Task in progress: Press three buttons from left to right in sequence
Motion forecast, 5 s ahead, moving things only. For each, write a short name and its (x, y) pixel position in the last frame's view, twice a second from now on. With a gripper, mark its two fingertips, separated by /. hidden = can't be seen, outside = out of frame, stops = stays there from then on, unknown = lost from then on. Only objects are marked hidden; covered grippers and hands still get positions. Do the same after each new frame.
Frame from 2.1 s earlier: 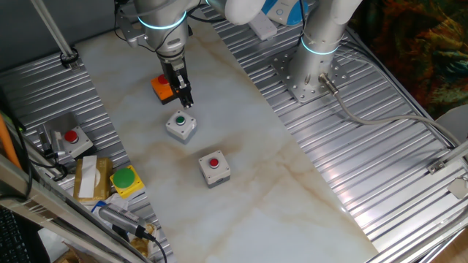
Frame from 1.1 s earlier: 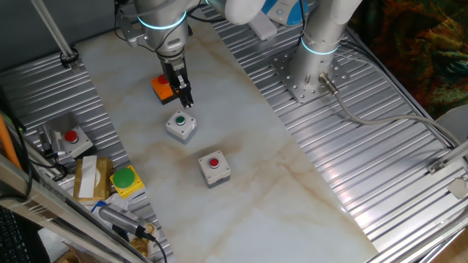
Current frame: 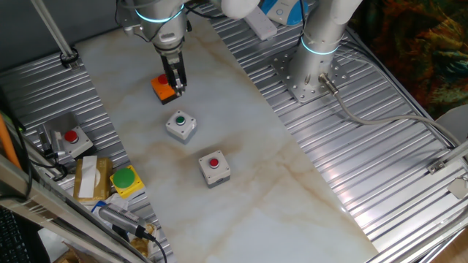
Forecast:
gripper: (180, 96)/(178, 86) (175, 74)/(175, 74) (171, 76)/(171, 76) (168, 68)/(168, 68) (168, 68)/(168, 68) (167, 73)/(167, 73) (167, 78)/(167, 78) (167, 80)/(167, 80) (168, 78)/(168, 78) (167, 73)/(167, 73) (167, 72)/(167, 72)

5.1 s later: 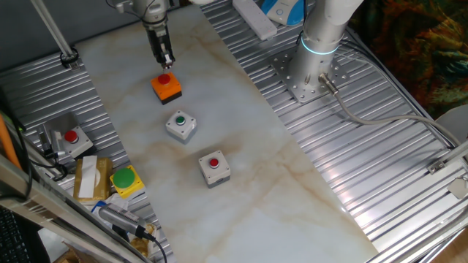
gripper: (167, 72)/(167, 72) (170, 89)/(170, 89) (175, 112)/(175, 112) (178, 116)/(178, 116) (180, 120)/(180, 120) (183, 120)/(183, 120) (182, 118)/(182, 118) stops

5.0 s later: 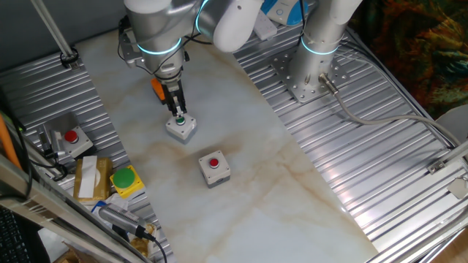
gripper: (179, 117)/(179, 117) (181, 117)/(181, 117) (181, 119)/(181, 119) (181, 119)/(181, 119) (180, 120)/(180, 120) (180, 120)/(180, 120) (181, 120)/(181, 120) (180, 116)/(180, 116) (179, 117)/(179, 117) (185, 123)/(185, 123) (189, 127)/(189, 127)

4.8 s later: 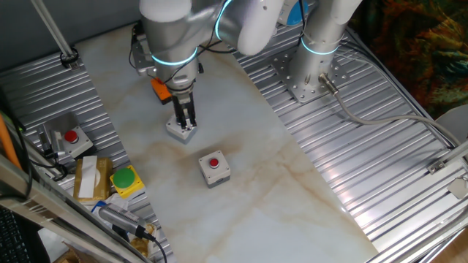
gripper: (188, 129)/(188, 129) (187, 128)/(187, 128) (181, 114)/(181, 114) (178, 104)/(178, 104) (177, 104)/(177, 104) (178, 103)/(178, 103) (183, 105)/(183, 105) (189, 130)/(189, 130) (200, 154)/(200, 154) (213, 152)/(213, 152) (216, 158)/(216, 158)

